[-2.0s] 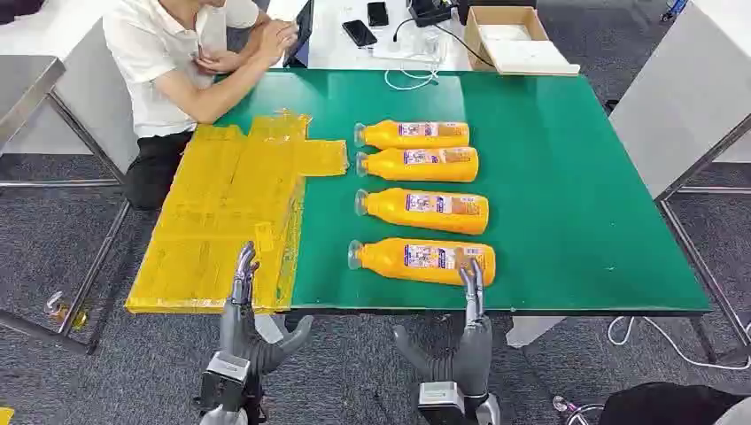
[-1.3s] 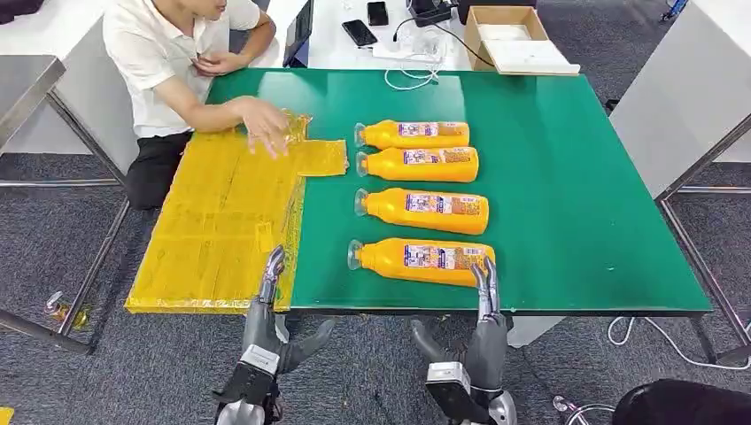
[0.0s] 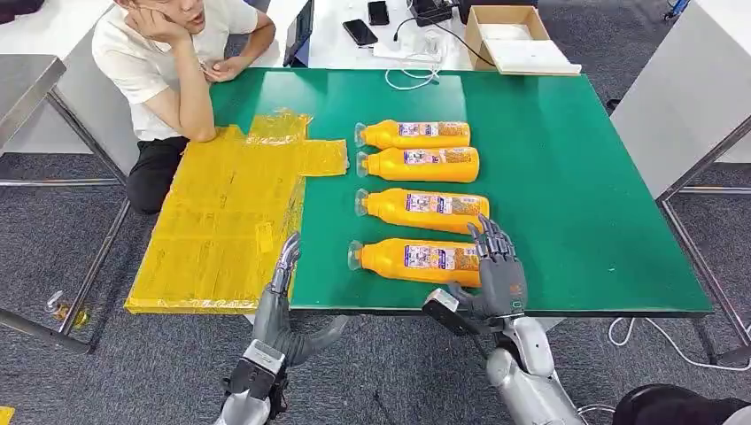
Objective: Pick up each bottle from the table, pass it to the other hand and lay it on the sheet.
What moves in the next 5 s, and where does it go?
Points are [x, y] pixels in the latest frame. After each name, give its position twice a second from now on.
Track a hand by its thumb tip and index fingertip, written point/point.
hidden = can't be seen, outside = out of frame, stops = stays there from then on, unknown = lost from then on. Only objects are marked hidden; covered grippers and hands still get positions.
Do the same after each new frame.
orange detergent bottle: [425, 261] [424, 258] [421, 254] [420, 250] [418, 247] [408, 259] [402, 269] [393, 272] [373, 271] [343, 278] [312, 285]
left robot hand: [345, 318]/[297, 234] [349, 319]/[302, 234] [352, 319]/[306, 232] [353, 319]/[307, 231] [354, 318]/[309, 230] [339, 318]/[296, 237] [306, 312]/[269, 245] [298, 328]/[276, 264] [307, 330]/[285, 265] [312, 323]/[288, 258] [317, 316]/[291, 250]
right robot hand: [449, 286]/[469, 224] [451, 290]/[462, 227] [440, 282]/[449, 222] [438, 276]/[444, 225] [437, 270]/[439, 228] [429, 288]/[430, 239] [427, 306]/[431, 254] [406, 309]/[420, 257] [385, 309]/[401, 254] [364, 317]/[372, 259] [343, 324]/[342, 264]
seated person's left hand (as seen in image): [153, 15]/[127, 8] [156, 14]/[131, 6] [157, 12]/[133, 4] [158, 13]/[134, 5] [158, 15]/[135, 7] [155, 19]/[129, 12] [157, 16]/[133, 9] [168, 15]/[144, 7] [163, 14]/[140, 6] stops

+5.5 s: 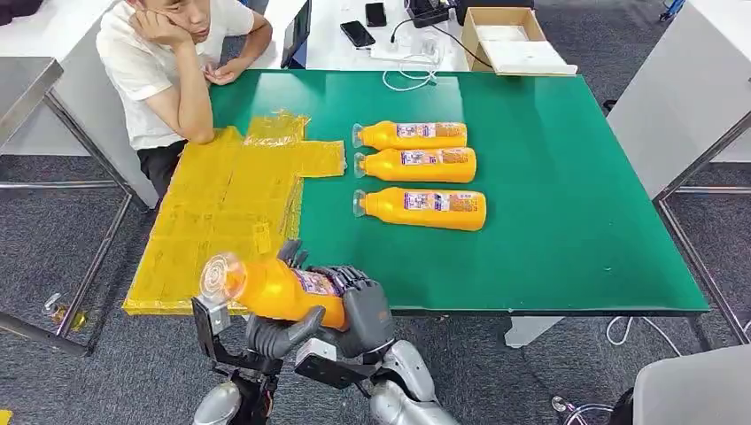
orange detergent bottle: [282, 292] [269, 288] [256, 277] [240, 249] [251, 242] [261, 235] [267, 233] [267, 239] [267, 244] stops
left robot hand: [322, 309]/[295, 242] [305, 302]/[282, 254] [294, 288]/[261, 247] [277, 254]/[220, 220] [283, 249]/[242, 215] [290, 244]/[264, 210] [294, 241]/[278, 205] [297, 240]/[280, 200] [300, 240]/[282, 194] [288, 235]/[260, 185] [252, 225]/[202, 168]
right robot hand: [322, 332]/[312, 269] [294, 343]/[304, 262] [280, 359]/[290, 267] [285, 392]/[278, 294] [288, 387]/[284, 290] [291, 381]/[290, 285] [293, 378]/[293, 283] [293, 377]/[294, 282] [293, 377]/[294, 282] [295, 378]/[302, 282] [300, 382]/[321, 282]
seated person's left hand (as seen in image): [158, 16]/[134, 9] [157, 17]/[133, 10] [156, 18]/[131, 11] [155, 18]/[130, 11] [156, 20]/[131, 13] [157, 21]/[132, 14] [158, 22]/[133, 15] [159, 21]/[135, 14] [161, 19]/[137, 12] [209, 54]/[194, 54] [328, 141]/[333, 159]
operator's left hand with red bracelet: outside outside outside [735, 253]/[715, 279] [675, 227]/[651, 247] [614, 200]/[587, 214] [600, 181]/[573, 195] [657, 174]/[633, 194] [714, 166]/[694, 194] [749, 162]/[730, 194] outside

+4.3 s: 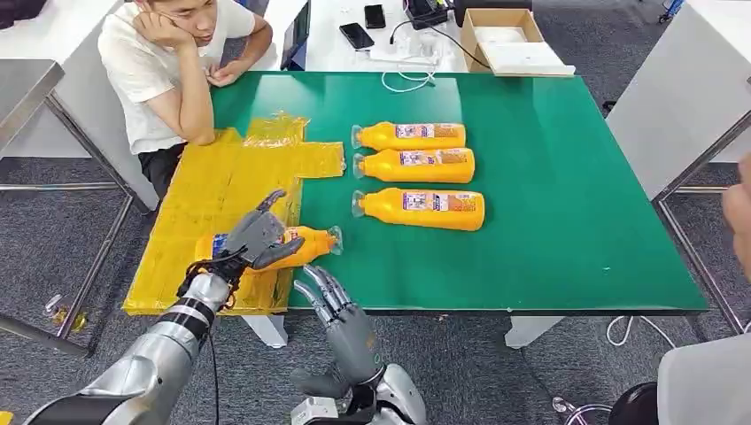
orange detergent bottle: [266, 248] [266, 248] [266, 248] [266, 248] [263, 248] [264, 144] [267, 112] stops
orange detergent bottle: [422, 209] [422, 209] [429, 219] [440, 239] [442, 244] [442, 244] [440, 244] [438, 244] [436, 243] [446, 235] [461, 234]
left robot hand: [302, 239]/[283, 191] [266, 229]/[225, 174] [249, 248]/[194, 186] [275, 298]/[226, 222] [313, 313]/[268, 222] [336, 310]/[297, 216] [349, 309]/[313, 213] [349, 307]/[312, 210] [347, 305]/[310, 208] [350, 307]/[316, 207] [350, 308]/[320, 207]
right robot hand: [293, 377]/[295, 282] [298, 381]/[314, 282] [344, 357]/[380, 269] [437, 304]/[485, 239] [476, 275]/[509, 219] [461, 255]/[490, 207] [456, 267]/[477, 217] [451, 274]/[469, 218] [447, 275]/[464, 217] [461, 263]/[478, 221] [476, 263]/[493, 225]
seated person's left hand (as seen in image): [162, 19]/[138, 12] [281, 106]/[277, 117] [363, 179]/[372, 198] [374, 208]/[380, 225] [324, 216]/[327, 243] [302, 132]/[303, 151] [303, 101]/[307, 116] [301, 123]/[303, 135] [298, 149]/[298, 159] [301, 153]/[300, 162] [303, 155]/[302, 164]
operator's right hand: outside outside outside outside [701, 103]/[680, 85] [653, 146]/[638, 124] [648, 153]/[632, 133] [637, 162]/[626, 139] [624, 174]/[620, 147] [622, 183]/[619, 157] [627, 174]/[627, 149]

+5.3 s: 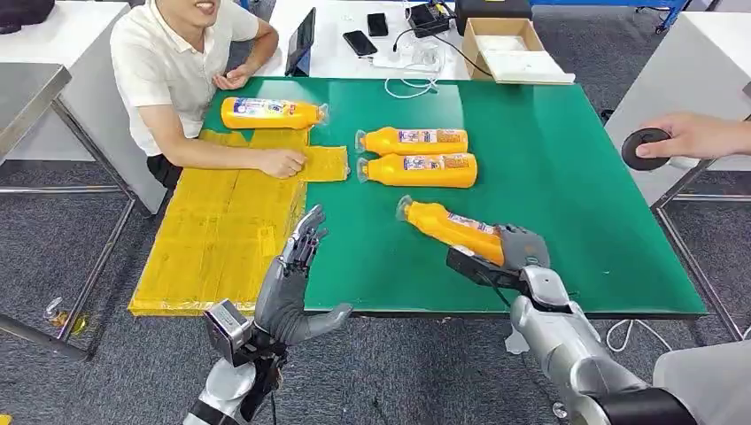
orange detergent bottle: [464, 234] [449, 232] [400, 245] [350, 258] [300, 271] [295, 275] [292, 278] [294, 277] [288, 270] [267, 253] [248, 235]
left robot hand: [350, 308]/[320, 207] [344, 312]/[312, 218] [338, 307]/[301, 225] [331, 302]/[290, 232] [325, 297]/[279, 238] [321, 294]/[286, 230] [319, 291]/[294, 232] [322, 289]/[303, 243] [320, 283]/[287, 240] [298, 271]/[257, 224] [275, 258]/[258, 205]
right robot hand: [479, 264]/[495, 227] [468, 272]/[485, 231] [425, 287]/[436, 241] [381, 301]/[387, 250] [338, 316]/[338, 259] [333, 319]/[333, 262] [327, 323]/[326, 263] [315, 328]/[321, 259] [308, 334]/[326, 254] [330, 331]/[341, 248] [357, 323]/[371, 236]
operator's left hand with red bracelet: outside outside outside outside [749, 261]/[731, 288] [749, 274]/[739, 296] [749, 282]/[744, 302] outside outside outside [686, 173]/[647, 182]

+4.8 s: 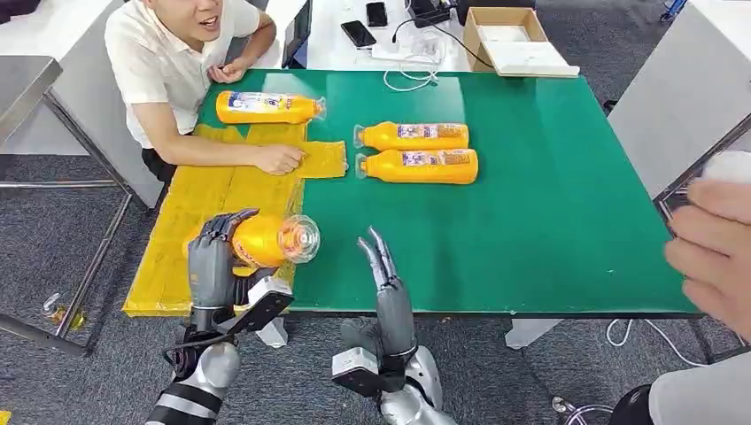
orange detergent bottle: [249, 241] [246, 225] [244, 217] [249, 231] [252, 243] [253, 245] [253, 245] [253, 245] [253, 245] [253, 245] [254, 214]
orange detergent bottle: [419, 166] [419, 166] [419, 166] [419, 166] [419, 166] [419, 166] [419, 166] [419, 166] [421, 193] [424, 221] [425, 236]
left robot hand: [272, 270]/[258, 210] [279, 241]/[257, 197] [275, 227]/[255, 193] [278, 241]/[268, 200] [275, 263]/[274, 208] [292, 260]/[278, 200] [282, 244]/[242, 187] [219, 261]/[153, 209] [250, 283]/[188, 220] [281, 305]/[224, 230] [306, 317]/[254, 234]
right robot hand: [345, 326]/[359, 239] [374, 318]/[388, 230] [386, 326]/[400, 238] [385, 327]/[398, 239] [380, 328]/[395, 242] [377, 332]/[390, 248] [372, 343]/[383, 255] [400, 331]/[422, 257] [405, 319]/[438, 249] [409, 307]/[453, 240] [423, 297]/[456, 234]
seated person's left hand (as seen in image): [300, 150]/[299, 160] [300, 150]/[299, 160] [298, 153]/[297, 162] [299, 154]/[298, 163] [301, 154]/[300, 163] [303, 154]/[301, 163] [286, 143]/[300, 149] [357, 140]/[366, 157] [333, 170]/[340, 194] [309, 201]/[313, 231] [299, 192]/[303, 221]
operator's left hand with red bracelet: [730, 182]/[692, 191] [620, 160]/[578, 169] [628, 158]/[589, 170] [617, 172]/[582, 186] [682, 144]/[616, 162] [735, 112]/[691, 142] outside outside outside outside outside

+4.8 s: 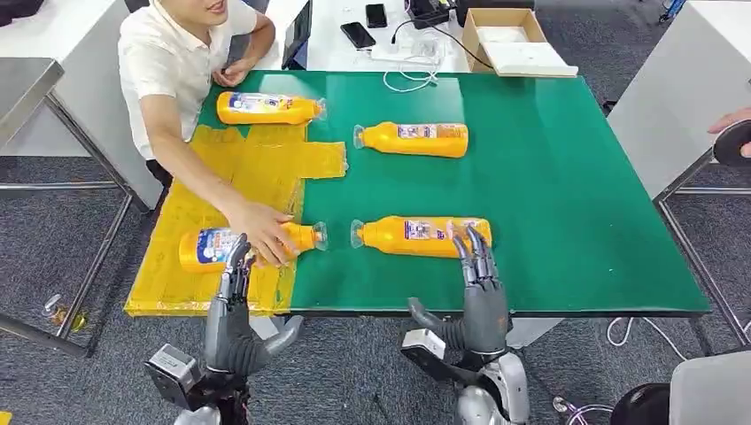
orange detergent bottle: [250, 245] [261, 167] [265, 135] stops
orange detergent bottle: [425, 236] [425, 236] [430, 239] [438, 243] [442, 242] [448, 240] [456, 232] [437, 232] [380, 247] [331, 259] [293, 267]
left robot hand: [300, 317]/[245, 236] [315, 318]/[266, 232] [327, 316]/[283, 227] [337, 313]/[298, 222] [341, 312]/[303, 219] [345, 312]/[310, 217] [345, 313]/[310, 220] [327, 313]/[292, 242] [327, 313]/[293, 247] [326, 304]/[294, 240] [321, 289]/[292, 228]
right robot hand: [412, 299]/[455, 236] [439, 293]/[456, 231] [449, 284]/[459, 221] [447, 274]/[462, 209] [455, 267]/[472, 218] [463, 266]/[479, 224] [474, 262]/[489, 225] [453, 280]/[473, 238] [408, 295]/[417, 246] [368, 303]/[368, 250] [335, 309]/[328, 253]
seated person's left hand (as seen in image): [292, 217]/[296, 250] [308, 154]/[313, 177] [336, 167]/[342, 184] [371, 229]/[379, 244] [335, 165]/[339, 178] [305, 124]/[315, 138] [292, 124]/[314, 138] [289, 160]/[301, 174] [292, 162]/[298, 173] [296, 155]/[299, 166] [300, 150]/[301, 162]
operator's right hand: [743, 150]/[710, 129] [707, 146]/[681, 123] [676, 153]/[657, 129] [649, 168]/[638, 142] [640, 178]/[635, 152] [643, 171]/[640, 147] [695, 144]/[695, 121] [735, 187]/[731, 159] outside outside outside

